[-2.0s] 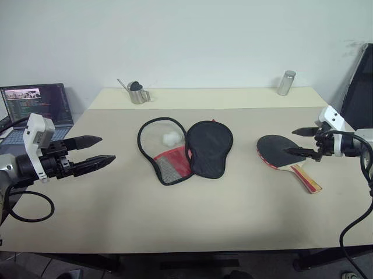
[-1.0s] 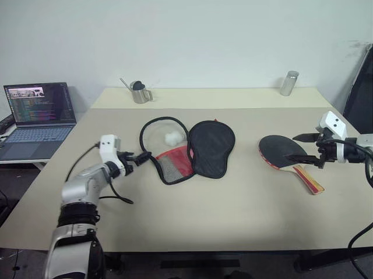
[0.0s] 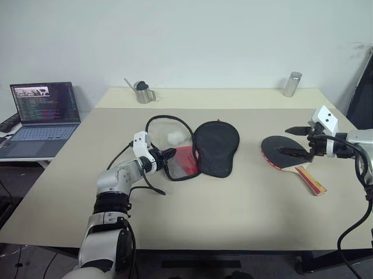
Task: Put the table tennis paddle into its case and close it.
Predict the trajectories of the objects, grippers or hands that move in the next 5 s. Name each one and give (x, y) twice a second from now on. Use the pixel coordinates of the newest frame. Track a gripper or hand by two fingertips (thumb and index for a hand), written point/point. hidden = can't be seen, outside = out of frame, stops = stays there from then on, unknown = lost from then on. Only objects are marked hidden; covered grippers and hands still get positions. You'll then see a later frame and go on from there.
table tennis paddle: (289, 159) (289, 159) (289, 159) (288, 159) (290, 159) (282, 155) (275, 151) (269, 146) (233, 110) (202, 112) (207, 131)
black and red paddle case: (193, 147) (202, 146) (206, 145) (200, 148) (202, 148) (196, 149) (191, 149) (186, 150) (188, 150) (190, 149) (186, 149)
white plush zipper charm: (177, 138) (177, 138) (177, 138) (176, 137) (178, 137) (172, 138) (167, 138) (163, 139) (164, 138) (168, 137) (163, 137)
left gripper: (171, 153)/(176, 150) (177, 154)/(180, 149) (182, 152)/(185, 148) (182, 153)/(189, 151) (156, 158)/(167, 173) (166, 152)/(178, 168) (169, 152)/(180, 168) (171, 152)/(182, 168) (161, 150)/(173, 165) (156, 151)/(169, 166) (157, 154)/(171, 169)
right gripper: (285, 131)/(276, 149) (284, 130)/(274, 149) (280, 133)/(271, 151) (280, 132)/(270, 151) (314, 155)/(296, 166) (303, 157)/(288, 165) (290, 158)/(280, 163) (279, 158)/(272, 161) (242, 127)/(235, 129) (210, 129)/(203, 130) (211, 145)/(204, 146)

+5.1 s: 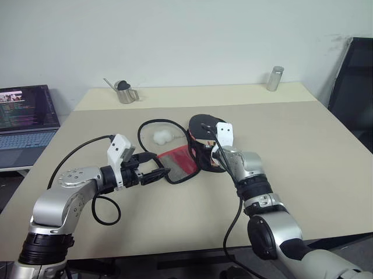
table tennis paddle: (209, 135) (211, 137) (210, 139) (211, 139) (212, 139) (217, 139) (219, 139) (215, 139) (216, 140) (211, 140) (209, 140)
black and red paddle case: (185, 149) (187, 149) (188, 149) (188, 149) (188, 149) (196, 147) (212, 141) (214, 144) (216, 144) (211, 145) (209, 144)
left gripper: (157, 155)/(171, 170) (158, 154)/(172, 169) (158, 154)/(172, 169) (147, 150)/(162, 162) (135, 147)/(149, 154) (158, 155)/(164, 155) (195, 133)/(202, 131) (189, 126)/(200, 130) (150, 131)/(165, 143) (146, 138)/(163, 150) (146, 139)/(164, 152)
right gripper: (211, 148)/(204, 149) (213, 150)/(205, 151) (215, 151)/(205, 153) (221, 143)/(203, 151) (221, 140)/(207, 152) (215, 139)/(203, 155) (240, 132)/(227, 145) (259, 129)/(246, 134) (228, 152)/(227, 155) (213, 157)/(211, 159) (209, 159)/(207, 162)

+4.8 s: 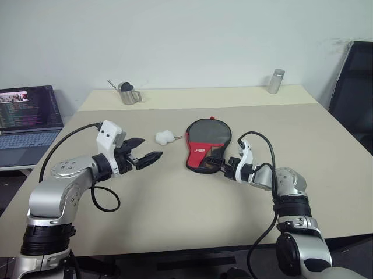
table tennis paddle: (209, 140) (210, 140) (213, 149) (218, 173) (219, 188) (216, 188) (216, 188) (219, 189) (217, 189) stops
black and red paddle case: (209, 145) (209, 143) (212, 154) (217, 179) (219, 196) (216, 195) (216, 196) (219, 196) (217, 196) stops
white plush zipper charm: (165, 137) (165, 137) (169, 137) (184, 142) (185, 153) (184, 153) (185, 153) (188, 153) (186, 152) (187, 148) hidden
left gripper: (145, 140)/(163, 153) (148, 138)/(165, 151) (152, 138)/(169, 151) (157, 139)/(173, 153) (157, 139)/(172, 152) (156, 139)/(172, 153) (155, 137)/(171, 149) (165, 136)/(181, 142) (181, 147)/(192, 153) (189, 147)/(195, 152) (190, 145)/(195, 149)
right gripper: (207, 158)/(205, 161) (213, 160)/(211, 162) (221, 173)/(220, 176) (235, 203)/(234, 207) (238, 221)/(238, 226) (235, 216)/(234, 220) (246, 195)/(238, 205) (214, 151)/(201, 164) (213, 161)/(199, 174) (214, 166)/(199, 178) (212, 172)/(198, 186)

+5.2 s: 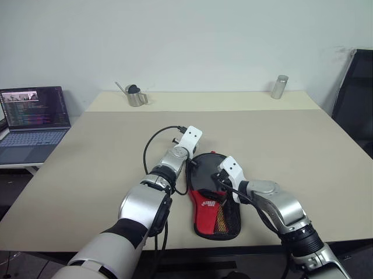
table tennis paddle: (214, 188) (215, 188) (217, 187) (219, 187) (218, 187) (219, 188) (219, 188) (221, 188) (221, 187) (227, 187) (220, 187)
black and red paddle case: (214, 195) (215, 195) (217, 194) (219, 195) (217, 195) (219, 195) (218, 196) (220, 196) (221, 195) (227, 195) (220, 195)
white round device with black dots: hidden (1, 108) (17, 100) (21, 135) (8, 158) hidden hidden hidden hidden hidden hidden
left gripper: (191, 146)/(196, 149) (189, 145)/(195, 152) (201, 142)/(207, 147) (223, 144)/(226, 151) (228, 148)/(231, 157) (216, 145)/(221, 160) (192, 153)/(191, 174) (180, 188)/(177, 211) (198, 187)/(196, 211) (205, 187)/(204, 211) (196, 189)/(195, 213)
right gripper: (211, 176)/(197, 191) (207, 187)/(196, 205) (209, 191)/(196, 210) (210, 191)/(196, 209) (208, 192)/(195, 211) (220, 188)/(208, 206) (250, 169)/(238, 184) (263, 159)/(248, 167) (250, 158)/(236, 165) (248, 155)/(234, 164) (268, 149)/(253, 158)
human hand: outside outside (23, 109)/(27, 115) (18, 151)/(41, 128) (1, 171)/(28, 144) outside outside outside outside outside outside

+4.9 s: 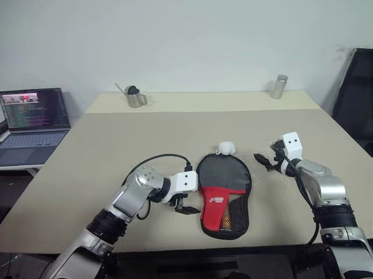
black and red paddle case: (224, 195) (221, 195) (221, 195) (223, 195) (223, 195) (224, 195) (226, 195) (227, 196) (228, 197) (224, 200) (218, 201)
white plush zipper charm: (227, 148) (223, 147) (224, 147) (224, 147) (224, 146) (228, 145) (259, 149) (266, 169) (271, 192) (270, 208) (269, 212)
left gripper: (202, 188)/(201, 212) (207, 180)/(210, 198) (219, 169)/(230, 179) (216, 173)/(226, 183) (216, 173)/(226, 183) (218, 173)/(228, 183) (220, 171)/(231, 181) (221, 171)/(232, 180) (222, 170)/(233, 179) (218, 166)/(229, 177) (212, 162)/(223, 175)
right gripper: (270, 146)/(254, 154) (261, 142)/(245, 146) (253, 134)/(235, 131) (231, 139)/(213, 139) (226, 142)/(214, 144) (230, 142)/(221, 144) (259, 143)/(251, 145) (266, 163)/(258, 169) (269, 186)/(263, 196) (267, 200)/(262, 214) (264, 202)/(262, 221)

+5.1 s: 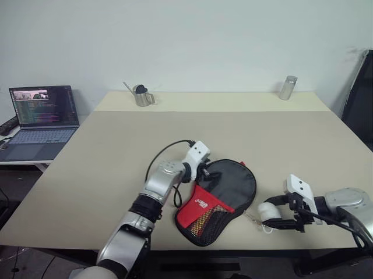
table tennis paddle: (221, 194) (217, 194) (220, 194) (217, 191) (214, 187) (211, 184) (213, 185) (216, 185) (217, 185) (219, 185) (220, 185)
black and red paddle case: (217, 201) (214, 201) (216, 201) (215, 198) (214, 194) (210, 192) (213, 192) (216, 192) (217, 192) (219, 193) (220, 193)
white plush zipper charm: (269, 213) (258, 214) (262, 215) (257, 212) (253, 208) (251, 204) (254, 204) (257, 205) (257, 205) (261, 210) (269, 225)
left gripper: (210, 161)/(221, 174) (193, 151)/(201, 169) (175, 164)/(182, 184) (175, 163)/(182, 182) (174, 161)/(181, 180) (172, 161)/(180, 179) (189, 156)/(198, 175) (209, 159)/(218, 177) (221, 167)/(229, 185) (223, 167)/(231, 185) (224, 166)/(233, 184)
right gripper: (263, 202)/(262, 223) (267, 163)/(259, 182) (256, 170)/(243, 183) (246, 167)/(236, 176) (235, 161)/(229, 166) (225, 155)/(220, 160) (231, 142)/(225, 153) (245, 157)/(239, 174) (255, 188)/(252, 208) (257, 200)/(254, 218) (266, 218)/(262, 228)

